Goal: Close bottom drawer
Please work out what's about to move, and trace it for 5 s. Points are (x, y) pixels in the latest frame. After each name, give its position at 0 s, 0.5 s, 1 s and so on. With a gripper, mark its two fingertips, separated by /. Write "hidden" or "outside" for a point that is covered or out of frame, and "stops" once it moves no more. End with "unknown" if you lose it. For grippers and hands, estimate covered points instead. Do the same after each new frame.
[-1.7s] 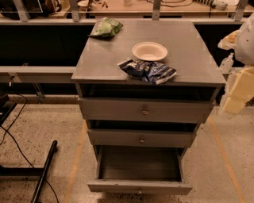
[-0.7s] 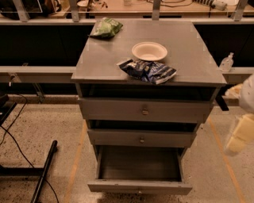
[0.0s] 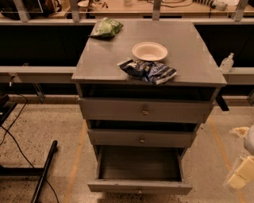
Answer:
robot gripper: (230, 131)/(230, 188) (227, 140)/(226, 193) (215, 159)/(217, 199) (203, 178)/(208, 201) (200, 181)/(206, 201) (195, 186)/(201, 201) (183, 194)/(190, 201) (179, 196)/(187, 201) (170, 201)/(177, 201) (167, 201)/(172, 201) (162, 201)/(166, 201)

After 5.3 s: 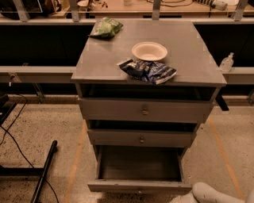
grey bottom drawer: (140, 170) (140, 170) (140, 170) (140, 170) (140, 170) (140, 169) (140, 168) (140, 164) (140, 161) (140, 160) (139, 158)
robot gripper: (157, 201)/(160, 201) (156, 201)/(157, 201) (156, 201)/(156, 201) (155, 201)/(155, 201) (154, 200)/(154, 201) (153, 196)/(153, 198) (153, 193)/(153, 195) (151, 187)/(151, 189) (148, 182)/(148, 183) (148, 180)/(148, 182) (146, 177)/(146, 178)

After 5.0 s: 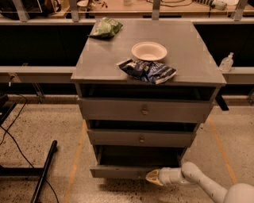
grey bottom drawer: (139, 158) (139, 156) (139, 155) (139, 155) (139, 155) (139, 155) (139, 155) (139, 154) (139, 153) (139, 152) (139, 150)
robot gripper: (146, 177)/(146, 178) (143, 173)/(143, 175) (142, 172)/(142, 173) (146, 171)/(146, 173) (150, 176)/(150, 177) (152, 179)/(152, 181) (152, 175)/(152, 176) (151, 173)/(151, 175) (151, 172)/(151, 173) (150, 169)/(150, 171) (149, 166)/(149, 168)

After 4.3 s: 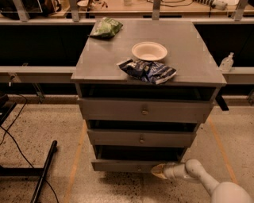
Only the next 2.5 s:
grey bottom drawer: (139, 153) (139, 150) (140, 148) (140, 147) stops
robot gripper: (151, 170)/(151, 172) (149, 167)/(149, 169) (148, 164)/(148, 166) (148, 163)/(148, 164) (149, 165)/(149, 167) (150, 167)/(150, 169)

